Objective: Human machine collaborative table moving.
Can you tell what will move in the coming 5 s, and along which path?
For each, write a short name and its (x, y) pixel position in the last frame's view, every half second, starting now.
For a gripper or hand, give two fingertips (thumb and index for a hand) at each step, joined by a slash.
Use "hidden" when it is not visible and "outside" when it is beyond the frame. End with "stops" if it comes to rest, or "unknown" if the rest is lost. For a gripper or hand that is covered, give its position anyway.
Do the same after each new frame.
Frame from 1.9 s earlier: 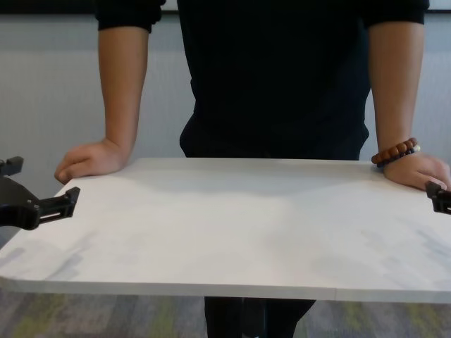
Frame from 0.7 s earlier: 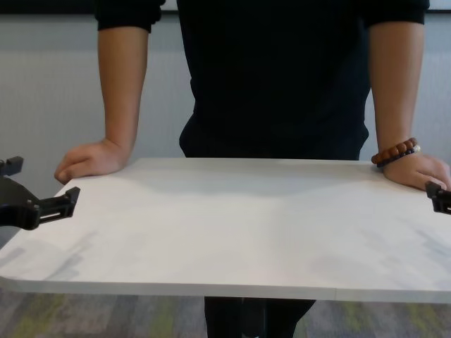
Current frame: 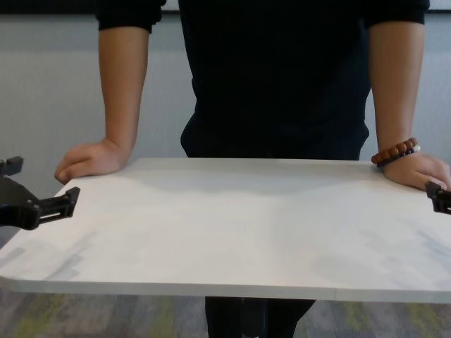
left gripper: (20, 162)/(75, 192) (19, 161)/(75, 191) (6, 134)/(68, 178) (0, 173)/(15, 211) (0, 211)/(22, 254) (0, 249)/(28, 297) (0, 262)/(35, 313) (0, 258)/(41, 310) (0, 254)/(48, 307) (6, 253)/(54, 308) (12, 252)/(60, 309)
right gripper: (450, 156)/(430, 186) (450, 156)/(430, 186) (450, 158)/(443, 193) outside outside outside outside outside (450, 264)/(445, 321) stops
hand on the left: (62, 180)/(57, 177) (61, 180)/(56, 177) (68, 172)/(64, 173) (99, 163)/(89, 163) (105, 157)/(94, 160) (111, 152)/(99, 156) (114, 151)/(100, 155) (115, 153)/(98, 156) (117, 154)/(96, 158) stops
hand on the right: (443, 187)/(450, 189) (445, 187)/(450, 189) (446, 189)/(450, 189) (417, 175)/(438, 180) (409, 168)/(426, 174) (400, 162)/(415, 168) (390, 158)/(413, 167) (379, 157)/(417, 169) (368, 156)/(421, 170) (370, 155)/(421, 171) (373, 155)/(421, 171)

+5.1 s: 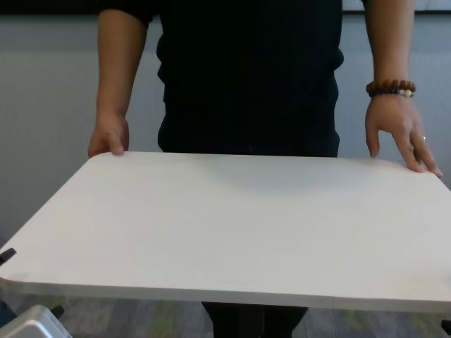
left gripper: (13, 251)/(61, 309) (12, 251)/(60, 308) (15, 250)/(60, 310) (26, 251)/(63, 316) (37, 253)/(66, 322) (48, 258)/(71, 327) (58, 264)/(78, 333) (70, 264)/(86, 331) (80, 256)/(94, 324) (86, 255)/(99, 322) (95, 255)/(109, 321)
hand on the left: (118, 152)/(93, 160) (117, 152)/(91, 160) (116, 152)/(90, 161) (116, 152)/(89, 161) (115, 153)/(88, 161) (100, 109)/(68, 123) (82, 54)/(44, 74) (71, 21)/(30, 45) outside outside (70, 113)/(62, 130)

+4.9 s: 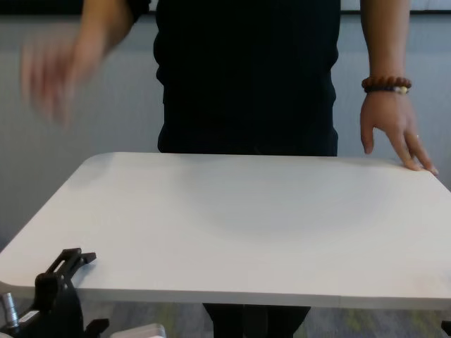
left gripper: (94, 256)/(107, 323) (101, 248)/(116, 314) (104, 250)/(118, 314) (104, 244)/(121, 308) (105, 239)/(123, 303) (106, 240)/(123, 303) (106, 240)/(123, 303) (106, 240)/(123, 303) (107, 243)/(122, 300) (110, 250)/(119, 289) (111, 256)/(117, 282)
right gripper: (450, 264)/(443, 325) (450, 264)/(443, 325) (450, 264)/(443, 325) (450, 264)/(443, 325) (450, 264)/(443, 325) (450, 264)/(443, 325) (450, 264)/(443, 325) (450, 264)/(443, 325) (450, 265)/(443, 323) (450, 269)/(443, 317) (450, 275)/(450, 303)
hand on the left: (68, 102)/(58, 121) (81, 157)/(80, 166) (89, 156)/(92, 163) (91, 159)/(94, 163) (91, 162)/(95, 164) (91, 162)/(92, 164) (92, 162)/(90, 164) stops
hand on the right: (368, 152)/(419, 169) (412, 151)/(428, 170) (419, 161)/(429, 169) (419, 163)/(431, 170) (417, 165)/(432, 170) (415, 167)/(432, 171) (419, 171)/(436, 176) (431, 177)/(445, 185) (435, 180)/(448, 188) (436, 179)/(449, 188) (438, 186)/(450, 190)

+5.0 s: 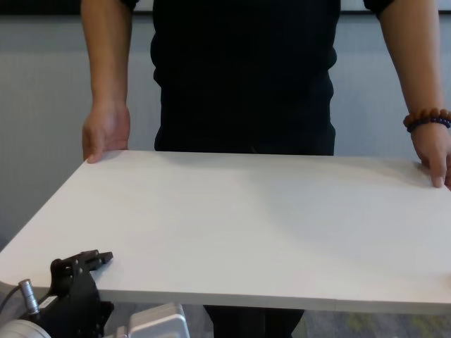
white table: (244, 230) (244, 230) (244, 230) (244, 230) (244, 231) (246, 227) (247, 217) (248, 205) (252, 201) (253, 197) (252, 194)
left gripper: (111, 256)/(117, 282) (111, 257)/(117, 282) (111, 258)/(117, 282) (111, 258)/(117, 282) (113, 260)/(118, 285) (122, 257)/(127, 282) (128, 245)/(132, 269) (129, 230)/(133, 252) (136, 225)/(140, 247) (138, 220)/(141, 242) (137, 218)/(140, 239)
right gripper: (450, 275)/(450, 303) (450, 276)/(450, 302) (450, 276)/(450, 302) (450, 276)/(450, 302) (450, 275)/(450, 302) (450, 269)/(450, 295) (450, 257)/(450, 282) (450, 242)/(445, 265) (449, 233)/(443, 256) (440, 226)/(435, 248) (428, 219)/(424, 240)
hand on the left: (91, 161)/(87, 163) (92, 161)/(87, 162) (92, 161)/(87, 162) (92, 161)/(87, 162) (90, 162)/(85, 163) (94, 160)/(87, 161) (96, 155)/(88, 155) (93, 145)/(84, 145) (100, 145)/(91, 145) stops
hand on the right: (438, 186)/(450, 190) (440, 192)/(450, 192) (442, 190)/(450, 192) (440, 190)/(450, 191) (439, 188)/(450, 190) (446, 184)/(450, 186) (444, 179)/(449, 181) (432, 168)/(441, 171) (433, 164)/(440, 167) (428, 159)/(434, 162) (420, 155)/(426, 159)

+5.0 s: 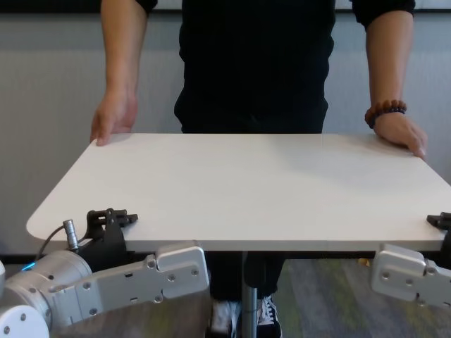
white table: (252, 194) (248, 189) (245, 185) (241, 184) (238, 183) (238, 183) (239, 183) (240, 183) (240, 183) (241, 182) (245, 182)
left gripper: (137, 218)/(140, 239) (135, 213)/(139, 233) (134, 210)/(138, 229) (135, 208)/(139, 227) (135, 206)/(139, 225) (137, 206)/(141, 225) (138, 206)/(142, 225) (139, 204)/(142, 224) (139, 204)/(142, 224) (140, 204)/(144, 230) (138, 200)/(144, 234)
right gripper: (428, 219)/(424, 240) (418, 212)/(414, 233) (409, 207)/(405, 227) (400, 204)/(397, 225) (392, 202)/(389, 222) (389, 202)/(386, 223) (390, 203)/(387, 223) (390, 204)/(387, 224) (390, 204)/(387, 224) (390, 204)/(387, 226) (389, 200)/(385, 232)
hand on the left: (101, 144)/(92, 144) (97, 141)/(88, 140) (95, 139)/(85, 138) (93, 139)/(84, 139) (92, 140)/(83, 139) (93, 139)/(85, 138) (94, 138)/(86, 137) (96, 137)/(87, 137) (97, 137)/(88, 136) (99, 136)/(92, 134) (103, 135)/(95, 134)
hand on the right: (420, 155)/(426, 159) (412, 150)/(417, 153) (404, 147)/(409, 150) (398, 147)/(402, 150) (391, 148)/(396, 151) (391, 147)/(396, 151) (392, 148)/(397, 152) (393, 149)/(397, 153) (392, 149)/(397, 154) (393, 149)/(399, 154) (396, 149)/(402, 154)

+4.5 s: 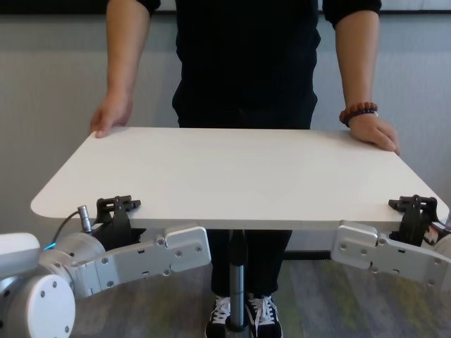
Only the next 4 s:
white table: (241, 182) (245, 182) (249, 181) (252, 180) (251, 181) (250, 182) stops
left gripper: (140, 204)/(144, 230) (138, 200)/(144, 234) (137, 196)/(144, 239) (135, 192)/(144, 244) (127, 175)/(136, 239) (95, 195)/(120, 258) (94, 188)/(139, 242) (61, 162)/(115, 218) (28, 136)/(92, 193)
right gripper: (390, 204)/(387, 226) (389, 200)/(385, 232) (389, 196)/(384, 239) (389, 192)/(383, 245) (391, 194)/(380, 257) (377, 206)/(358, 277) (366, 200)/(328, 261) (360, 164)/(313, 229) (354, 129)/(299, 196)
hand on the left: (99, 136)/(92, 134) (103, 135)/(95, 134) (106, 134)/(98, 133) (110, 133)/(101, 132) (109, 133)/(100, 132) (102, 134)/(98, 133) (97, 133)/(94, 134) (95, 137)/(91, 139) (92, 140)/(88, 144)
hand on the right: (393, 149)/(399, 154) (396, 149)/(402, 154) (399, 148)/(406, 154) (402, 148)/(409, 154) (401, 149)/(408, 154) (400, 150)/(407, 156) (402, 154)/(410, 159) stops

